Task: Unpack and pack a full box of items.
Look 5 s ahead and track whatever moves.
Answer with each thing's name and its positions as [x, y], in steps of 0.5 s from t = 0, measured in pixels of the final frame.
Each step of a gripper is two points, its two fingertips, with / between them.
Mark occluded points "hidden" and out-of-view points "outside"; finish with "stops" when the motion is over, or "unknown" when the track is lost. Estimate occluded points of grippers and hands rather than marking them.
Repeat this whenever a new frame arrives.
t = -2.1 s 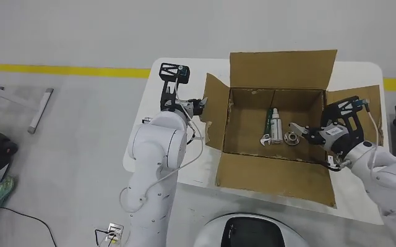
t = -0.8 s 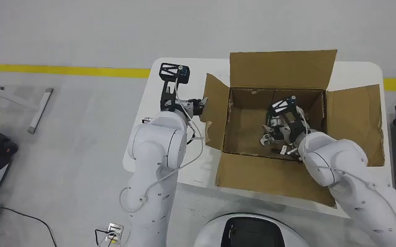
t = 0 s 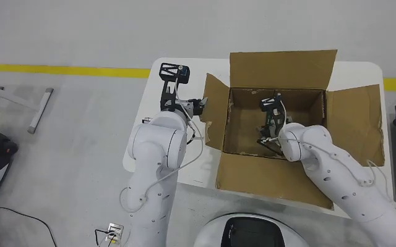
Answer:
white spray bottle: [276, 127] [274, 127] [272, 124] [302, 110] [357, 97] [353, 125] [349, 152] [348, 164] [349, 165] hidden hidden
robot's right gripper: [254, 130]/[290, 122] [262, 128]/[277, 125] [264, 125]/[274, 123] [268, 107]/[279, 106] [382, 89]/[390, 93] [389, 149]/outside [350, 163]/[365, 166] [362, 146]/outside outside [300, 106]/[311, 105] [262, 116]/[277, 115]

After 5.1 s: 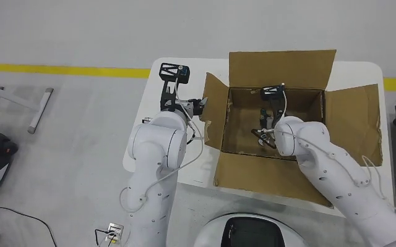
green-handled adjustable wrench: [264, 127] [264, 127] hidden hidden hidden hidden [264, 120] [290, 104] [370, 105] [394, 141] [378, 164]
robot's right gripper: [258, 118]/[280, 116] [251, 121]/[290, 117] [249, 127]/[285, 120] [252, 129]/[274, 125] [255, 130]/[272, 128] [259, 129]/[266, 128] [263, 123]/[264, 123] [284, 104]/[286, 104] [369, 95]/[370, 96] outside [381, 167]/[383, 167]

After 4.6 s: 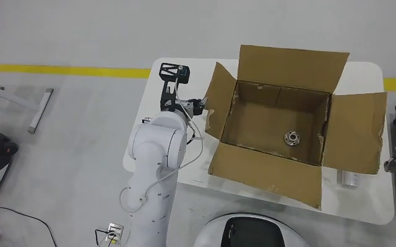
open cardboard box: [278, 122] [278, 122] [278, 122] [278, 122] [278, 122] [277, 120] [274, 116] stops
white spray bottle: [351, 165] [350, 165] [344, 164] [335, 162] [328, 161] stops
green-handled adjustable wrench: [395, 149] [374, 168] [368, 168] [364, 169] stops
round metal flange: [292, 138] [292, 138] [292, 138] [292, 138] [292, 138] [291, 137] [289, 132] stops
robot's right gripper: outside [375, 168]/[377, 169] [354, 162]/[384, 170] [384, 134]/[381, 144] outside/[383, 138] [360, 123]/[360, 123] [354, 107]/[353, 112] [376, 95]/[372, 101] [350, 89]/[360, 96] outside [324, 101]/[345, 94]

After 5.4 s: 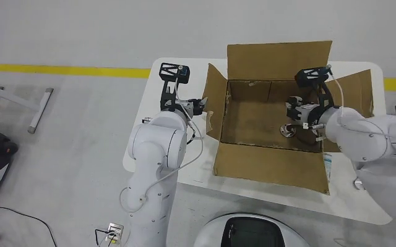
round metal flange: [288, 130] [288, 130] hidden hidden hidden hidden hidden hidden [284, 116] [288, 111] [292, 104]
robot's right gripper: [284, 105]/[285, 105] [289, 112]/[289, 112] [286, 116]/[286, 116] [288, 121]/[296, 117] [280, 127]/[298, 119] [279, 129]/[297, 122] [281, 131]/[296, 125] [281, 134]/[290, 130] [280, 121]/[285, 119] [292, 109]/[296, 107] [289, 109]/[293, 108]

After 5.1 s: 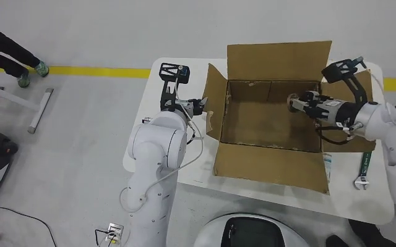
round metal flange: [293, 103] [366, 94] [395, 132] [367, 167] [350, 174] [341, 175] stops
robot's right gripper: [294, 102]/[298, 101] [372, 84]/[376, 84] outside [366, 171]/[371, 170] [350, 176]/[355, 175] [337, 174]/[347, 173] [355, 157]/[373, 156] [392, 147]/[392, 147] [392, 147]/[393, 147] [391, 145]/[393, 145] [391, 119]/outside

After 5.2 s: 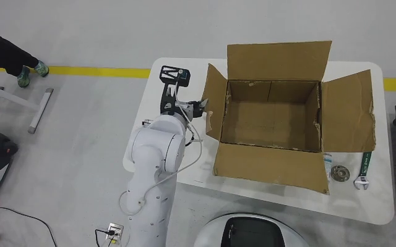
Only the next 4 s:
clear plastic bottle: hidden hidden [174, 138] [174, 138] [173, 137] [174, 137] [171, 131] [172, 113] [181, 79]
robot's left gripper: [166, 94]/[209, 103] [148, 108]/[189, 117] [150, 128]/[185, 140] [154, 129]/[188, 139] [155, 134]/[187, 136] [158, 139]/[189, 142] [166, 140]/[181, 141] [159, 118]/[175, 119] [175, 84]/[194, 87]
robot's right gripper: outside outside outside outside outside outside outside outside [393, 106]/[394, 106]

